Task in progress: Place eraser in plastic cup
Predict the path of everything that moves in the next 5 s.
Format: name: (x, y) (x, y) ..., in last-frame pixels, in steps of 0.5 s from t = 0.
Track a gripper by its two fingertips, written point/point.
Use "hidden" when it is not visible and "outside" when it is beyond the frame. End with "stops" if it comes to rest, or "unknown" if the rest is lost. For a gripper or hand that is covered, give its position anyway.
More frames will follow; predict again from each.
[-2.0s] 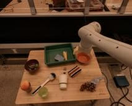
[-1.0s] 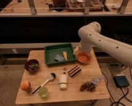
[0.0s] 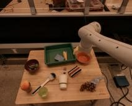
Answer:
robot's right gripper: (89, 57)/(74, 54) (89, 60)/(74, 57) (89, 75)/(75, 71) (88, 86)/(74, 79) (84, 82)/(72, 74) (81, 77)/(70, 71) (79, 76)/(68, 70) (79, 74)/(68, 68) (79, 72)/(68, 67) (80, 72)/(68, 67) (81, 72)/(70, 66)

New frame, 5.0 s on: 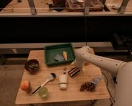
striped eraser: (75, 71) (75, 71) (75, 72) (73, 70) (68, 69) (64, 72) (62, 74) (57, 77) (45, 83) (40, 88) (41, 90)
robot's right gripper: (81, 72)/(70, 66) (79, 72)/(72, 68) (76, 70)/(74, 69) (74, 67)/(72, 66) (69, 66)/(66, 65) (63, 70)/(60, 69) (61, 71)/(59, 71) (57, 73)/(54, 73) (42, 77)/(40, 78) (38, 84)/(35, 85) (39, 85)/(37, 86)

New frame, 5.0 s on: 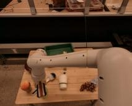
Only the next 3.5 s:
striped eraser: (41, 90) (43, 91) (43, 92) (43, 92) (41, 92) (41, 92) stops
robot's right gripper: (39, 85)/(37, 86) (41, 86)/(38, 87) (41, 87)/(39, 88) (43, 88)/(37, 90) (47, 86)/(31, 91) (47, 86)/(30, 91) (47, 85)/(30, 90) (47, 82)/(30, 86)

